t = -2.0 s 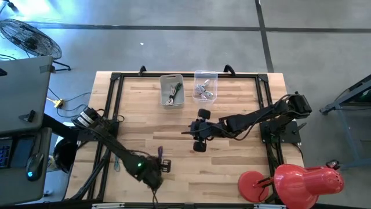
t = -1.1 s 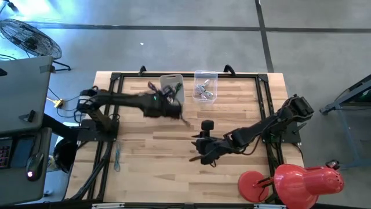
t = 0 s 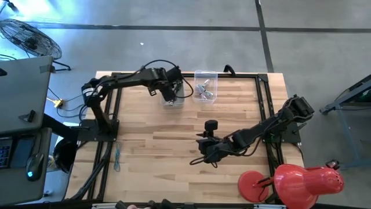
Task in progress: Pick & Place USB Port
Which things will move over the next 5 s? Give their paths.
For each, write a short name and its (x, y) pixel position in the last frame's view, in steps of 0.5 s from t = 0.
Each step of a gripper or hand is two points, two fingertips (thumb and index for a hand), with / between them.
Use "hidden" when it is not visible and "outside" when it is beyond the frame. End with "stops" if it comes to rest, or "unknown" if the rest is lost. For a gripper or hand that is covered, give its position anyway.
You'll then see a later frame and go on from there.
human hand: (137, 208)/(132, 206) (154, 203)/(147, 201) (155, 204)/(148, 197) outside outside outside outside outside outside outside outside
robot's left gripper: (168, 85)/(168, 85) (171, 86)/(169, 87) (172, 84)/(171, 85) (174, 81)/(169, 85) (160, 91)/(153, 97) (141, 94)/(137, 106) (122, 108)/(124, 118) (114, 127)/(120, 136) (120, 143)/(127, 150) (111, 145)/(119, 152) (120, 148)/(127, 155)

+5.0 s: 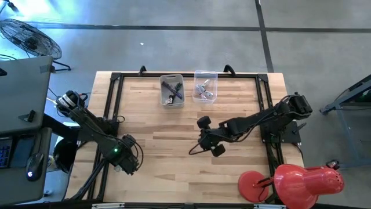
robot's left gripper: (120, 148)/(127, 155) (123, 150)/(130, 157) (120, 149)/(127, 156) (115, 149)/(122, 156) (114, 149)/(121, 156) (114, 151)/(122, 157) (115, 151)/(123, 158) (115, 152)/(123, 159) (114, 151)/(121, 157) (116, 155)/(117, 156) (129, 149)/(129, 150)

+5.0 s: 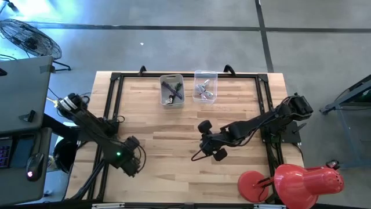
light blue coiled USB cable: hidden (142, 114) (154, 95) (166, 86) (174, 89) (177, 91) stops
robot's left gripper: (129, 149)/(129, 150) (142, 111)/(143, 112) (158, 95)/(159, 96) (168, 81)/(168, 82) (175, 87)/(175, 88) (176, 88)/(179, 92) (179, 81)/(181, 87) (163, 83)/(164, 85) (145, 90)/(145, 90) (142, 102)/(142, 102) (145, 109)/(145, 109)
robot's right gripper: (203, 145)/(201, 141) (202, 139)/(201, 134) (204, 135)/(203, 131) (207, 136)/(206, 131) (208, 135)/(207, 130) (209, 135)/(208, 130) (215, 127)/(214, 123) (230, 109)/(230, 108) (261, 101)/(261, 101) (280, 96)/(280, 96) (260, 116)/(260, 116)

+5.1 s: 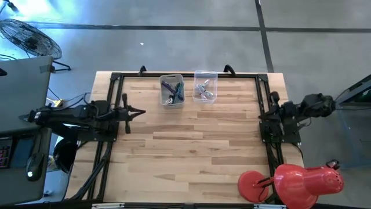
robot's left gripper: (146, 111)/(146, 111) (150, 119)/(150, 119) (150, 122)/(150, 122) (150, 123)/(150, 123) (151, 124)/(151, 124) (151, 127)/(151, 127) (151, 125)/(151, 125) (150, 126)/(150, 126) (151, 127)/(151, 127) (146, 120)/(146, 120) (146, 120)/(146, 120)
robot's right gripper: (259, 118)/(259, 118) (246, 127)/(246, 127) (244, 127)/(244, 127) (233, 128)/(233, 127) (232, 121)/(232, 121) stops

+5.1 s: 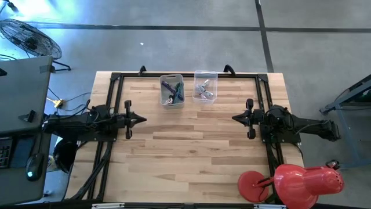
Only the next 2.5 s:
grey laptop on stand: (21, 111) (21, 111) (21, 111) (19, 112) (15, 115) (12, 117)
human hand: outside outside outside (28, 191)/(39, 184) (14, 183)/(26, 174) (1, 176)/(13, 164)

